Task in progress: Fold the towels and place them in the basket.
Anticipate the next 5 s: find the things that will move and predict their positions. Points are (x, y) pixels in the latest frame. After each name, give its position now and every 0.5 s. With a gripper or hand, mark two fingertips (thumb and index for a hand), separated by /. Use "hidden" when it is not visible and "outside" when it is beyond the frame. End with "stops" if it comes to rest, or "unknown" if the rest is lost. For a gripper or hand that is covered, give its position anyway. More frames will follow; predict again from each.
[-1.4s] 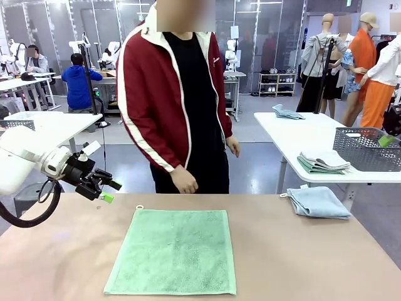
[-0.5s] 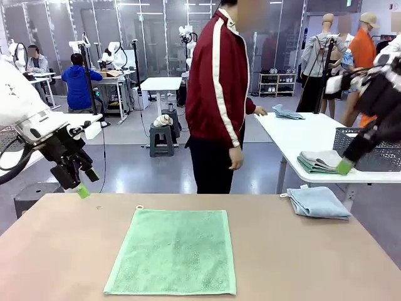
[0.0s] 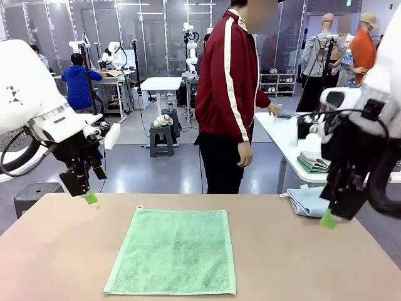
blue-gray towel: (287, 114) (284, 118) (281, 123) (279, 125) hidden hidden (312, 108) (298, 130) (292, 133) stops
hand on the left: (251, 160)/(246, 166) (266, 142)/(262, 147) (281, 125)/(277, 129) (289, 114)/(286, 118) outside outside (325, 92)/(327, 97) (294, 126)/(292, 131) (290, 129)/(288, 135) (307, 124)/(305, 130) (316, 125)/(315, 132)
hand on the right: (274, 114)/(279, 114) (278, 110)/(283, 110) (281, 106)/(287, 106) (283, 103)/(289, 104) outside outside (301, 81)/(304, 82) outside outside outside outside
robot's left gripper: (93, 201)/(104, 179) (110, 220)/(118, 193) (111, 221)/(120, 194) (99, 238)/(109, 209) (76, 269)/(89, 237) (101, 283)/(111, 250) (106, 296)/(116, 263) (106, 297)/(116, 263) outside/(118, 269) outside/(120, 276) outside/(123, 272)
robot's right gripper: (326, 198)/(326, 225) (315, 232)/(329, 270) (315, 232)/(330, 269) (302, 245)/(320, 289) (264, 261)/outside (230, 280)/outside (222, 276)/outside (225, 274)/outside (223, 274)/outside (226, 276)/outside (226, 277)/outside

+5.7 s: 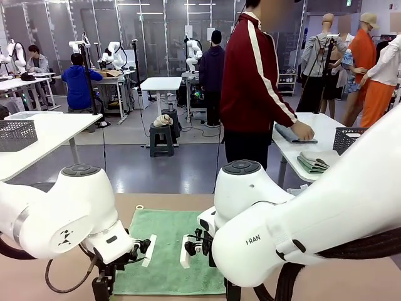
green towel: (175, 252) (175, 252) (175, 252) (175, 252) (175, 252) (175, 252) (175, 252) (175, 251) (175, 246) (175, 240) (175, 240)
blue-gray towel: (294, 133) (294, 133) (292, 129) (288, 123) (288, 120) (288, 129) (288, 129) (288, 129) (288, 129) (287, 131) (288, 137)
hand on the left: (313, 134)/(310, 140) (282, 147)/(277, 153) (268, 155)/(263, 161) (269, 158)/(263, 164) (266, 160)/(261, 166) (260, 161)/(255, 167) (263, 154)/(258, 159) (286, 134)/(282, 139) (293, 129)/(290, 135) (295, 131)/(292, 137) (294, 138)/(291, 143)
hand on the right: outside (282, 125)/(286, 124) (281, 119)/(286, 117) (279, 108)/(288, 107) (284, 106)/(294, 106) (289, 124)/(298, 125) (287, 129)/(296, 130) outside outside outside outside
robot's left gripper: outside/(121, 273) outside/(120, 274) outside/(120, 276) outside/(120, 278) (114, 296)/(119, 279) (114, 293)/(118, 281) (116, 287)/(117, 284) (116, 286)/(116, 284) (116, 280)/(117, 278) (112, 259)/(113, 257) (112, 260)/(113, 258)
robot's right gripper: (228, 275)/outside (228, 278)/outside (229, 277)/outside (229, 281)/outside (229, 284)/(229, 300) (229, 287)/(229, 298) (228, 289)/(228, 294) (228, 290)/(228, 292) (226, 279)/(226, 281) (222, 258)/(222, 260) (222, 258)/(222, 261)

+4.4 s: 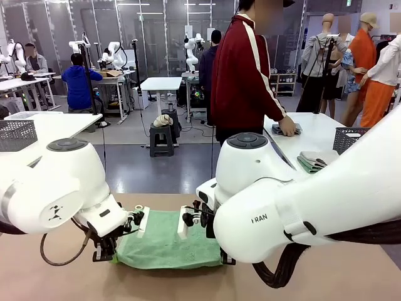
green towel: (175, 240) (175, 240) (175, 240) (175, 239) (175, 234) (176, 231) (177, 230) (177, 230) (177, 228) stops
blue-gray towel: (287, 129) (288, 136) (288, 143) hidden hidden (330, 153) (329, 154) (327, 155) stops
hand on the left: (295, 129)/(292, 135) (294, 136)/(291, 142) (293, 144)/(290, 149) (293, 132)/(292, 138) outside (343, 152)/(336, 159) (340, 156)/(333, 163) (337, 160)/(328, 167) (296, 170)/(290, 175) outside outside
robot's left gripper: (113, 262)/(113, 260) (112, 260)/(113, 258) (114, 257)/(114, 255) (123, 238)/(124, 236) (129, 224)/(130, 222) (139, 214)/(139, 213) (137, 213)/(137, 212) (138, 212)/(138, 211) (138, 210)/(138, 209) (140, 208)/(140, 207) (140, 214)/(140, 210)
robot's right gripper: (223, 260)/(223, 262) (222, 258)/(222, 261) (222, 253)/(222, 255) (219, 239)/(219, 240) (218, 222)/(218, 224) (220, 213)/(220, 214) (221, 212)/(221, 213) (220, 212)/(220, 213) (219, 208)/(219, 210) (221, 209)/(221, 210) (223, 208)/(222, 211)

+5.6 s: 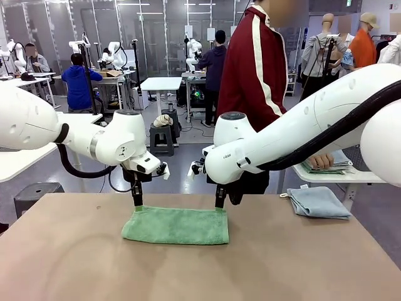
blue-gray towel: (326, 157) (322, 155) (317, 153) (313, 152) (317, 151) (321, 148) hidden hidden hidden (318, 103) hidden
stack of folded towels: (324, 162) (321, 162) (319, 162) (313, 161) (317, 160) (321, 156) hidden hidden hidden (316, 114) hidden
dark gray perforated basket: (371, 149) (371, 149) (370, 149) (367, 148) (346, 140) hidden hidden hidden hidden (318, 124) (318, 124)
hand on the left: (332, 161)/(327, 168) (330, 163)/(325, 171) (327, 165)/(322, 173) (320, 165)/(315, 172) (323, 164)/(318, 169) (323, 158)/(318, 164) outside outside outside (328, 102)/(323, 110) outside
hand on the right: outside outside outside (325, 138)/(330, 139) (313, 130)/(318, 131) outside outside (299, 114)/(306, 113) (295, 114)/(303, 112) (291, 115)/(300, 111) (290, 116)/(298, 114)
robot's left gripper: (138, 211)/(137, 198) (113, 201)/(119, 187) (99, 198)/(108, 184) (78, 211)/(91, 199) (89, 200)/(98, 189) stops
robot's right gripper: (222, 196)/(219, 209) (233, 185)/(223, 196) (250, 199)/(230, 205) (248, 193)/(228, 198) (248, 193)/(228, 199) (245, 198)/(224, 197) (244, 214)/(222, 209) (243, 213)/(222, 209) (239, 225)/(219, 222) (233, 226)/(213, 223) (230, 225)/(211, 221)

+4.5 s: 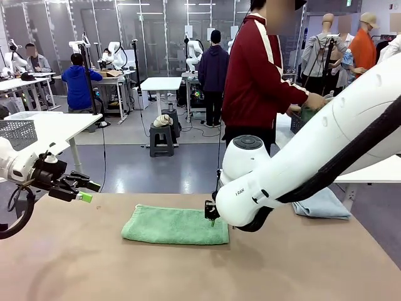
green towel: (177, 226) (177, 226) (177, 226) (178, 226) (179, 226) (181, 226) (197, 224) (196, 222) (186, 222) (178, 224) (175, 225)
hand on the left: (328, 102)/(323, 110) outside outside outside (313, 107)/(311, 115) outside (284, 189)/(277, 197) outside outside outside outside
robot's right gripper: (233, 226)/(213, 223) (230, 225)/(211, 221) (230, 227)/(211, 223) (227, 226)/(215, 224) (224, 225)/(221, 224) (223, 224)/(221, 224) (240, 218)/(239, 218) (229, 206)/(228, 206) (203, 196)/(201, 196) (180, 204)/(178, 203) (168, 210)/(167, 209)

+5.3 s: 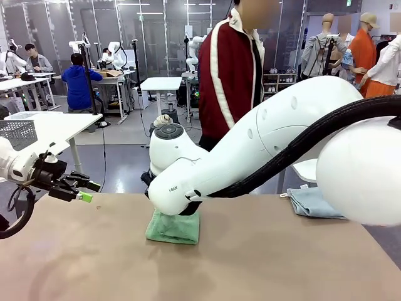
hand on the left: outside outside (157, 167)/(154, 172) (167, 167)/(164, 172) (171, 166)/(169, 172) (176, 165)/(174, 172) (177, 165)/(174, 172) (162, 167)/(160, 174) (148, 169)/(146, 176) (152, 169)/(151, 176) (162, 169)/(160, 175)
robot's right gripper: (166, 210)/(162, 209) (169, 209)/(154, 201) (177, 208)/(158, 199) (212, 203)/(190, 199) (218, 200)/(196, 196) (218, 200)/(196, 196) (218, 200)/(196, 196) (218, 205)/(195, 201) (210, 226)/(188, 220) (204, 228)/(183, 222) (202, 224)/(181, 220)

